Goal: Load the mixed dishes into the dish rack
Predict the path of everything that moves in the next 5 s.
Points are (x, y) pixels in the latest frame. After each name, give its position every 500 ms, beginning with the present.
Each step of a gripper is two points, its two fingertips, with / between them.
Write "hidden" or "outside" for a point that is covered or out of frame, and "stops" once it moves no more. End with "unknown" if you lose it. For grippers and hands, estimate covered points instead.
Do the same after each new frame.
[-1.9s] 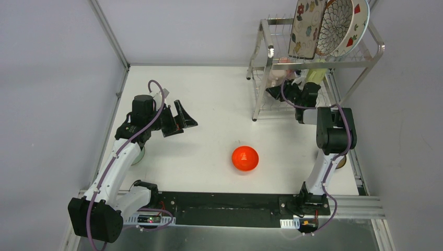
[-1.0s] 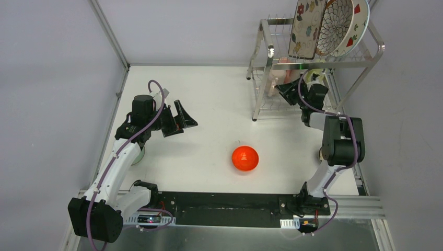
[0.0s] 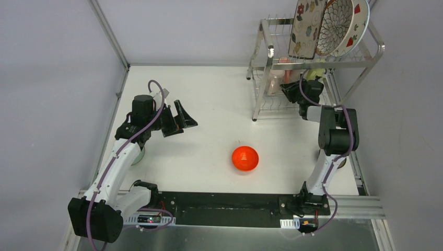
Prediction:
pale pink cup: (273, 82) (271, 81) (270, 81) (268, 80) (266, 76) (265, 72) stops
robot's left gripper: (182, 127)/(196, 125) (182, 127)/(196, 125) (182, 127)/(196, 125) (182, 127)/(196, 125) (182, 127)/(196, 125) (182, 127)/(196, 125) (182, 127)/(196, 125) (181, 127)/(196, 125) (181, 127)/(195, 125) (176, 128)/(192, 125) (176, 138)/(192, 136)
robot's right gripper: (281, 85)/(283, 88) (278, 82)/(279, 85) (275, 86)/(276, 90) (274, 85)/(274, 88) (273, 81)/(273, 84) (272, 79)/(272, 82) (270, 79)/(270, 82) (274, 87)/(274, 91) (278, 99)/(280, 104) (264, 129)/(270, 133) (254, 154)/(263, 157)

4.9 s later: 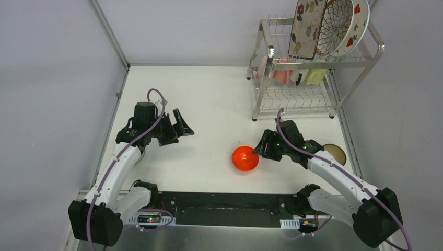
orange bowl: (245, 159) (236, 156) (228, 152) (221, 149) (217, 146) (219, 142) (220, 142) (222, 133) (224, 131) (225, 134) (224, 135)
robot's left gripper: (177, 137)/(193, 135) (177, 139)/(193, 137) (177, 140)/(192, 138) (182, 144)/(195, 140) (197, 131)/(208, 126) (205, 139)/(214, 137) (209, 145)/(209, 145) (211, 135)/(212, 135) (215, 135)/(215, 135) (215, 138)/(215, 138) (215, 140)/(215, 140)
robot's right gripper: (253, 152)/(262, 155) (253, 158)/(261, 160) (242, 155)/(244, 155) (230, 148)/(231, 148) (227, 144)/(228, 144) (230, 141)/(231, 141) (225, 138)/(232, 139) (226, 135)/(238, 139) (229, 134)/(239, 138) (227, 133)/(237, 138) (225, 136)/(232, 140)

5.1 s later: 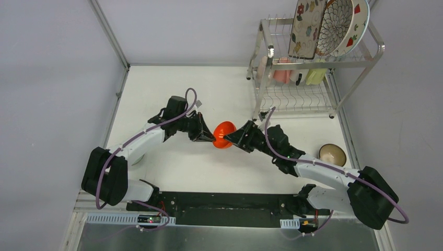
orange bowl: (224, 135) (226, 135) (229, 135) (247, 134) (265, 127) (282, 120) (296, 107) (298, 102) (301, 98) (304, 95) (307, 95)
robot's left gripper: (215, 139)/(215, 139) (215, 139)/(216, 138) (212, 142)/(217, 140) (199, 136)/(214, 137) (185, 136)/(202, 141) (183, 138)/(200, 143) stops
robot's right gripper: (224, 137)/(231, 141) (226, 137)/(231, 141) (228, 137)/(235, 141) (244, 136)/(252, 140) (260, 136)/(271, 140) (273, 124)/(287, 127) (287, 110)/(302, 112) (292, 106)/(307, 105) (293, 101)/(306, 96) (298, 101)/(309, 94) (305, 101)/(316, 94)

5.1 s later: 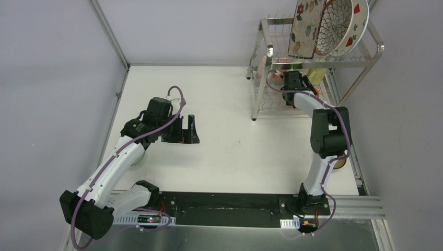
robot's right gripper: (303, 102)/(316, 94) (300, 107)/(315, 98) (299, 108)/(312, 101) (298, 103)/(313, 96) (300, 101)/(313, 94) (307, 101)/(320, 96) (309, 104)/(320, 100) (309, 102)/(317, 100) (303, 95)/(307, 94) (301, 90)/(304, 90) (303, 96)/(307, 95)

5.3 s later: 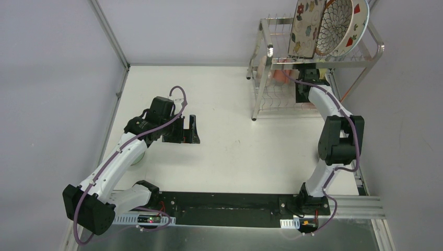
pale green bowl: (133, 153) (133, 153) (133, 153) (133, 153) (133, 153) (133, 153) (134, 154) (142, 154) (162, 145) (176, 145) (189, 146)
robot's left gripper: (180, 138)/(198, 143) (180, 138)/(197, 143) (179, 139)/(197, 144) (157, 136)/(178, 136) (134, 144)/(154, 134) (136, 153)/(148, 144) (142, 150)/(143, 149) (150, 145)/(151, 144) (168, 134)/(168, 134) (188, 138)/(188, 138) (196, 136)/(196, 135)
robot's right gripper: (302, 101)/(308, 101) (299, 118)/(306, 118) (292, 131)/(301, 132) (279, 132)/(295, 134) (278, 128)/(297, 131) (290, 124)/(310, 130) (287, 123)/(306, 130) (273, 130)/(288, 135) (261, 134)/(274, 139) (236, 148)/(251, 147) (212, 151)/(228, 145)

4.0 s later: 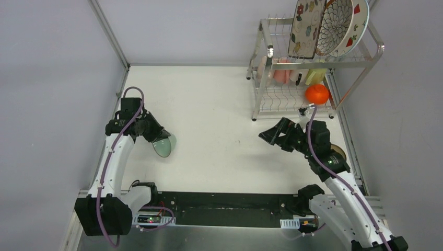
pale green bowl: (163, 144) (177, 145) (190, 146) (199, 147) (202, 148) (202, 148) (206, 150) (211, 150) (234, 144) hidden hidden
robot's left gripper: (169, 133)/(170, 133) (189, 138)/(189, 138) (197, 136)/(197, 136) (202, 138)/(202, 138) (203, 139)/(203, 138) (203, 138)/(203, 138) (206, 139)/(206, 138) (205, 142)/(211, 133) (194, 126)/(210, 121) (180, 128)/(199, 129) (182, 129)/(199, 131)
robot's right gripper: (260, 135)/(272, 139) (233, 148)/(248, 147) (211, 151)/(226, 145) (199, 150)/(215, 142) (199, 151)/(212, 145) (199, 151)/(211, 145) (202, 152)/(214, 146) (208, 153)/(220, 148) (229, 149)/(242, 146) (261, 138)/(276, 137) (277, 131)/(284, 131)

